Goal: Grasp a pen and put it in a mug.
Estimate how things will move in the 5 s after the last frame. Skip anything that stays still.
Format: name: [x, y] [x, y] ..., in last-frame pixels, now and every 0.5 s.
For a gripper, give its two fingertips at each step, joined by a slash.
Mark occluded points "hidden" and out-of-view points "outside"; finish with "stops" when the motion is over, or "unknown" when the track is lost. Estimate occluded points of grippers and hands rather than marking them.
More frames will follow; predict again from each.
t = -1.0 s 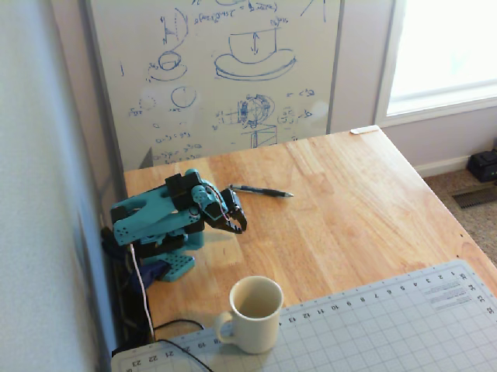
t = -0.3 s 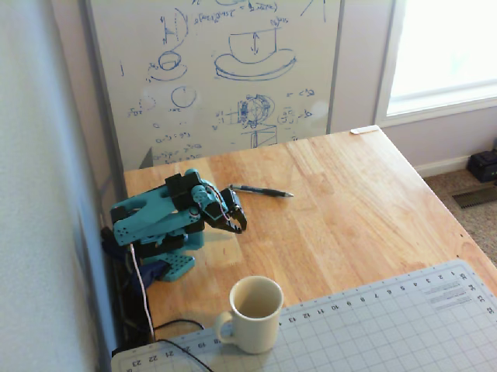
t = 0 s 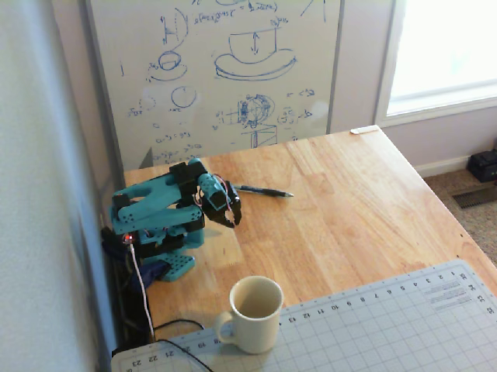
black and silver pen: [262, 191] [262, 191] [262, 191] [262, 191] [262, 191] [262, 191] [262, 192] [262, 197] [257, 198] [285, 178] [308, 197]
gripper: [236, 227]/[236, 227] [237, 205]/[237, 205] [250, 197]/[250, 197] [266, 191]/[264, 185] [276, 196]/[273, 183] [275, 202]/[272, 190] [278, 204]/[273, 193] [277, 203]/[276, 200] [272, 201]/[271, 197] [301, 169]/[299, 166] [318, 184]/[319, 182]

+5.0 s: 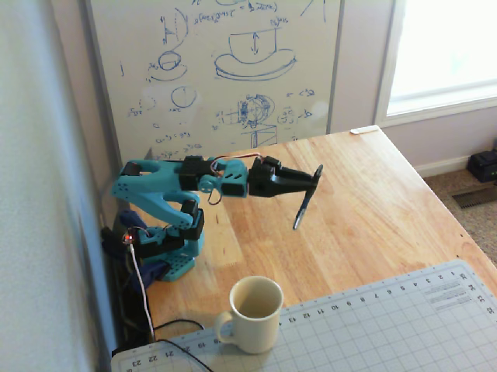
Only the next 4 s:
black and silver pen: [308, 197] [270, 233] [255, 283] [260, 303] [256, 321] stops
gripper: [318, 184]/[319, 182] [276, 220]/[280, 218] [264, 273]/[268, 271] [264, 276]/[272, 272] [294, 239]/[294, 239] [309, 193]/[309, 193] [275, 198]/[275, 198] [251, 219]/[251, 219] [244, 232]/[244, 232]

